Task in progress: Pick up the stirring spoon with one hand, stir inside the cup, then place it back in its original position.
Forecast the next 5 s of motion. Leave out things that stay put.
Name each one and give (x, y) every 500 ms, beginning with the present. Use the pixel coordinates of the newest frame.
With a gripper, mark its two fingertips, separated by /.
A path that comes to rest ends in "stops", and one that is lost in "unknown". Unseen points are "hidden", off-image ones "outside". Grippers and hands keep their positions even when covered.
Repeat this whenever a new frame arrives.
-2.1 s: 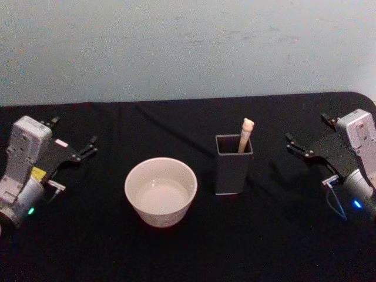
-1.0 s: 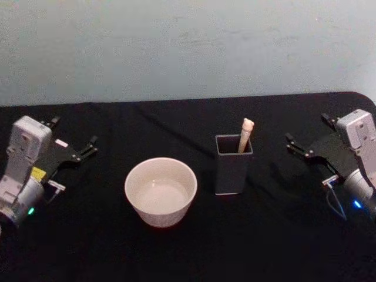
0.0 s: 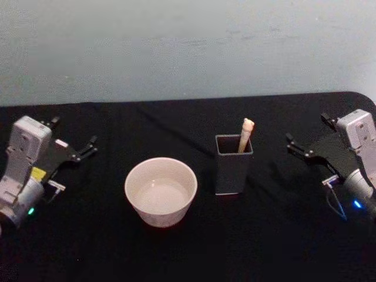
metal spoon with beige handle: (241, 152) (241, 152) (241, 152) (241, 152) (241, 152) (241, 152) (241, 150) (241, 148) (240, 146) (243, 117) (228, 101)
robot's right gripper: (291, 136)/(324, 117) (290, 136)/(323, 117) (275, 141)/(307, 122) (245, 144)/(272, 126) (232, 135)/(258, 118) (231, 134)/(257, 117) (235, 131)/(253, 119) (242, 127)/(248, 124) (241, 123)/(247, 119) (248, 92)/(254, 87) (243, 61)/(250, 56)

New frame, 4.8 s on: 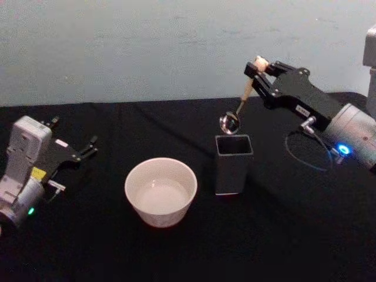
metal spoon with beige handle: (244, 96) (205, 109) (177, 132) (159, 160) (166, 164) (173, 168) (172, 178) (160, 182) (160, 172) (171, 168) (172, 175)
robot's right gripper: (251, 68)/(258, 64) (215, 70)/(221, 65) (169, 112)/(174, 105) (153, 140)/(158, 132) (151, 147)/(156, 140) (162, 145)/(167, 138) (172, 156)/(177, 149) (151, 167)/(155, 159) (153, 149)/(158, 142) (166, 144)/(171, 138) (173, 160)/(177, 152)

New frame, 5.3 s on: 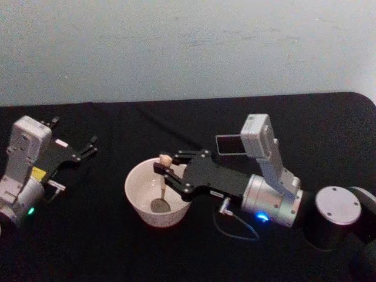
metal spoon with beige handle: (163, 184) (158, 169) (168, 166) (176, 172) (166, 169) (157, 167) (166, 163) (175, 166) (167, 176) (157, 175) (161, 165)
robot's right gripper: (159, 165)/(163, 158) (151, 149)/(156, 142) (163, 145)/(168, 139) (171, 151)/(176, 144) (156, 166)/(161, 158) (147, 149)/(152, 142) (159, 140)/(164, 133) (176, 142)/(182, 135) (160, 161)/(165, 154) (152, 147)/(157, 140) (160, 140)/(165, 133)

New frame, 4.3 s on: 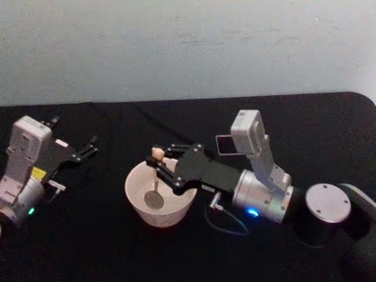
metal spoon with beige handle: (156, 179) (159, 169) (163, 159) (167, 149) (192, 111) (227, 98) (242, 107) (239, 121) (236, 138) (234, 148) (234, 151)
robot's right gripper: (150, 157)/(155, 150) (158, 141)/(164, 134) (161, 140)/(166, 133) (164, 126)/(169, 119) (192, 80)/(199, 73) (234, 69)/(241, 62) (247, 82)/(254, 76) (242, 95)/(248, 89) (236, 114)/(243, 109) (234, 124)/(241, 120) (234, 127)/(241, 123)

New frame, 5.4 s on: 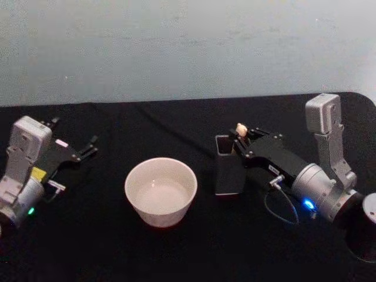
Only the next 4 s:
robot's right gripper: (234, 133)/(241, 129) (234, 133)/(241, 129) (227, 135)/(246, 124) (222, 139)/(252, 121) (260, 84)/(296, 71) (273, 122)/(308, 109) (269, 133)/(303, 121) stops

